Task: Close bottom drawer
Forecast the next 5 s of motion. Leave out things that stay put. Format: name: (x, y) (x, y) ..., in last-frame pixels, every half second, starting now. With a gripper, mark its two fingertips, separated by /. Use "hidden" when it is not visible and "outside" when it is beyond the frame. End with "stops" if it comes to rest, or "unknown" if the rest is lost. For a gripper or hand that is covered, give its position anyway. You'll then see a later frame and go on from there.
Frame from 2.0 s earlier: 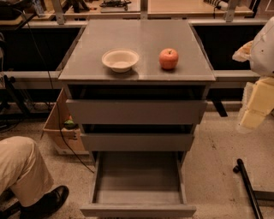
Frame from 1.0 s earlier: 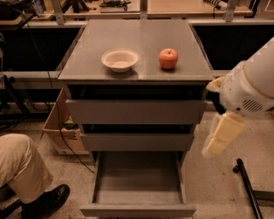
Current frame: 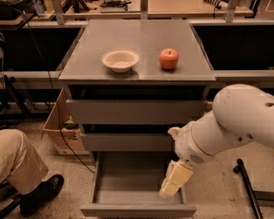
robot gripper: (169, 131)/(163, 196) (164, 138)/(159, 201) (159, 147)/(156, 205) (161, 156)/(159, 210) (160, 166)/(158, 216) (158, 173)/(155, 217) (156, 175)/(152, 217) (153, 181)/(148, 217) (151, 186)/(147, 217) (150, 189)/(146, 217) (147, 190)/(142, 217)

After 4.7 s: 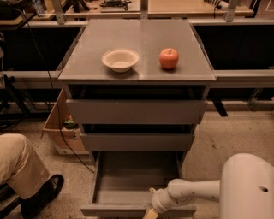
grey drawer: (138, 183) (138, 183) (138, 182) (138, 180) (138, 175) (137, 171) stops
robot gripper: (150, 189)/(145, 217) (146, 190)/(140, 217) (141, 191)/(136, 214) (137, 191)/(134, 207) (135, 187)/(133, 198) (134, 184)/(133, 191) (136, 181)/(132, 195) (138, 182)/(134, 199) (139, 191)/(138, 195) stops

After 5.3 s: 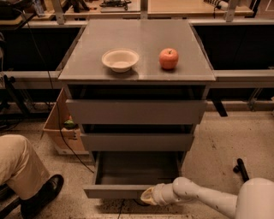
grey drawer: (137, 171) (137, 171) (137, 170) (138, 166) (138, 163) (138, 161) (138, 160) (138, 160) (138, 160) (138, 158) (138, 155)
robot gripper: (142, 195)/(141, 199) (142, 197)/(141, 200) (139, 195)/(138, 198) (134, 188)/(133, 191) (133, 186)/(132, 188) (129, 181)/(128, 184) (128, 181)/(128, 184) (128, 180)/(127, 183) (127, 177)/(126, 180) (124, 172)/(123, 175) (121, 167)/(120, 170)

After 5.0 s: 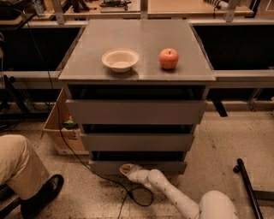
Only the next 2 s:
robot gripper: (121, 167)/(120, 170) (119, 165)/(118, 167) (126, 165)/(125, 168) (138, 168)/(137, 171) (149, 170)/(149, 173)

